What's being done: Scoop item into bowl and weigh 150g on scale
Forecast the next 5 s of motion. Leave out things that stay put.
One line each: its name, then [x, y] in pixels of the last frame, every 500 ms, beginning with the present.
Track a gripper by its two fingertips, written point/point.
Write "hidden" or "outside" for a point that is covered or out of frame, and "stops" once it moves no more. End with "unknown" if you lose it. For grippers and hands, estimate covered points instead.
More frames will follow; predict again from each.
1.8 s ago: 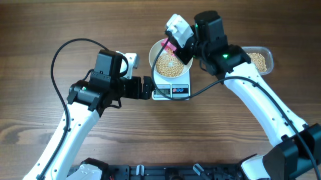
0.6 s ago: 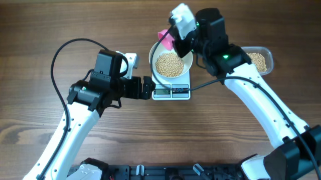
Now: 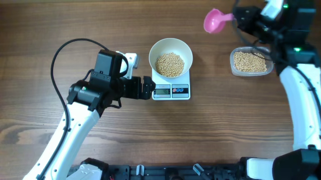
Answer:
pink measuring scoop: [220, 20] [236, 33] [253, 47] [261, 57] [258, 59] [258, 60] [258, 60] [258, 60] [260, 62] [259, 64] [257, 66]
robot's right gripper: [237, 12]/[237, 12] [275, 32]/[275, 32] [276, 41]/[276, 41] [269, 50]/[269, 50] [265, 58]/[265, 58] [264, 59]/[265, 60] [263, 61]/[264, 61] [265, 56]/[266, 56] [267, 57]/[267, 57] [263, 64]/[265, 65] [261, 66]/[265, 67]

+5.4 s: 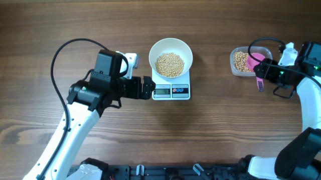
pink measuring scoop: [256, 68] [257, 68] [258, 68] [261, 66] [262, 66] [259, 65] [256, 64] [258, 64] [258, 64] [258, 64] [259, 60]
robot's right gripper: [256, 69]/[271, 76] [257, 77]/[267, 84] [254, 80]/[259, 84] [255, 79]/[257, 81] [254, 79]/[254, 79] [256, 71]/[256, 71] [263, 67]/[263, 67] [266, 67]/[266, 68] [263, 68]/[265, 70] [264, 68]/[265, 69] [265, 64]/[266, 64]

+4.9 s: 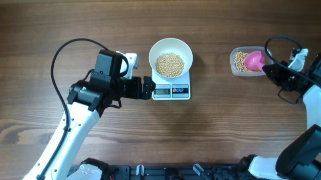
pink measuring scoop: [258, 63] [262, 58] [262, 63] [261, 61] [260, 61] [260, 62] [259, 62] [256, 65] stops
robot's right gripper: [264, 67]/[264, 68] [269, 60]/[269, 60] [269, 62]/[270, 62] [266, 61]/[266, 61] [263, 67]/[263, 67] [263, 63]/[264, 63] [264, 60]/[264, 60] [262, 65]/[263, 65] [253, 66]/[269, 71] [250, 75]/[264, 84] [249, 75]/[256, 83]

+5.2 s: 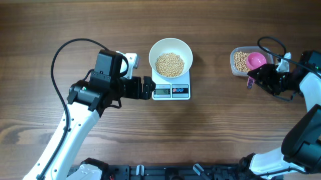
pink measuring scoop: [255, 67] [255, 67] [255, 67] [255, 67] [255, 68] [260, 68] [259, 69] [264, 64] [264, 63] [262, 63] [261, 64]
robot's right gripper: [249, 74]/[255, 81] [249, 76]/[253, 80] [248, 75]/[252, 80] [248, 77]/[252, 81] [246, 81]/[249, 84] [248, 81]/[248, 81] [248, 81]/[248, 81] [260, 74]/[260, 74] [262, 72]/[262, 72] [262, 72]/[262, 72] [264, 69]/[264, 69]

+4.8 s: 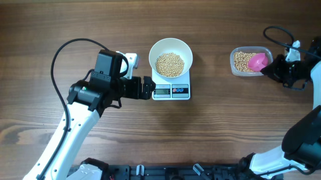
pink measuring scoop: [261, 64] [261, 62] [260, 60] [255, 59] [258, 60] [257, 60] [250, 59] [247, 59] [248, 59] [250, 60] [253, 62]
robot's right gripper: [262, 71]/[262, 71] [272, 58]/[272, 58] [266, 62]/[266, 62] [259, 61]/[259, 61] [265, 60]/[265, 60] [257, 59]/[257, 59] [254, 60]/[255, 60] [244, 62]/[245, 62] [248, 61]/[248, 61] [255, 63]/[255, 63] [262, 65]/[262, 65]

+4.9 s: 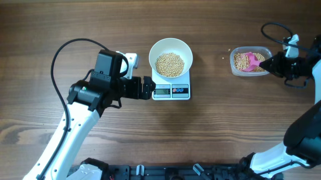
pink measuring scoop: [252, 62] [256, 61] [260, 59] [245, 51] [230, 44] [197, 42] [175, 44] [178, 47] [178, 56] [183, 58] [180, 51]
robot's right gripper: [261, 65]/[261, 65] [271, 64]/[271, 64] [271, 62]/[271, 62] [270, 56]/[270, 56] [243, 48]/[243, 48] [211, 44]/[211, 44] [187, 45]/[187, 45] [187, 45]/[187, 45] [183, 48]/[183, 48] [181, 47]/[181, 47] [178, 39]/[178, 39]

